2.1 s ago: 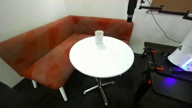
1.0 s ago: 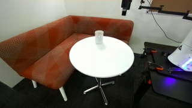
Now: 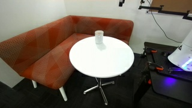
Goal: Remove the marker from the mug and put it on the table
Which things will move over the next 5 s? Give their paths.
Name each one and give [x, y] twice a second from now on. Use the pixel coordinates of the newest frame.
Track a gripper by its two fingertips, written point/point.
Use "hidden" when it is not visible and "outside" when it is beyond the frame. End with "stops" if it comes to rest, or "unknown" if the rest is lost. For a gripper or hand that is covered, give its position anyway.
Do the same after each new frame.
gripper: [122, 3]/[120, 6] [119, 4]/[118, 6] [116, 6]/[118, 5] [113, 6]/[119, 5] [114, 10]/[124, 5] [113, 11]/[123, 6] [108, 11]/[117, 8] [105, 12]/[115, 11] [104, 11]/[112, 11] [103, 12]/[109, 13] [103, 13]/[109, 14]

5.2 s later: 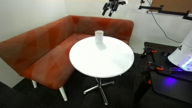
gripper: [103, 15]/[109, 16] [102, 18]/[108, 20] [100, 21]/[105, 24] [100, 24]/[105, 27] [100, 25]/[105, 28] [100, 27]/[105, 29] [100, 28]/[104, 30] [99, 30]/[102, 32] [98, 31]/[100, 33] [98, 32]/[101, 34] [98, 34]/[100, 35]

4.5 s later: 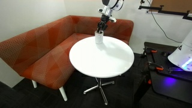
orange marker: hidden hidden hidden hidden hidden hidden [98, 27] [97, 22] [95, 23] [94, 30] [95, 38]
gripper: [98, 32]/[101, 34] [98, 34]/[100, 35] [97, 35]/[99, 36] [97, 35]/[98, 35] [97, 34]/[98, 34] [97, 29]/[98, 30] [97, 23]/[98, 24] [96, 18]/[97, 18] [94, 19]/[95, 19] [92, 26]/[94, 27] [93, 35]/[95, 36]

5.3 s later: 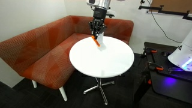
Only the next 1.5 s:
orange marker: [96, 41] [97, 43] [95, 49] [93, 55]
gripper: [93, 38]/[95, 39] [95, 40]/[96, 41] [93, 43]/[95, 44] [91, 41]/[95, 45]

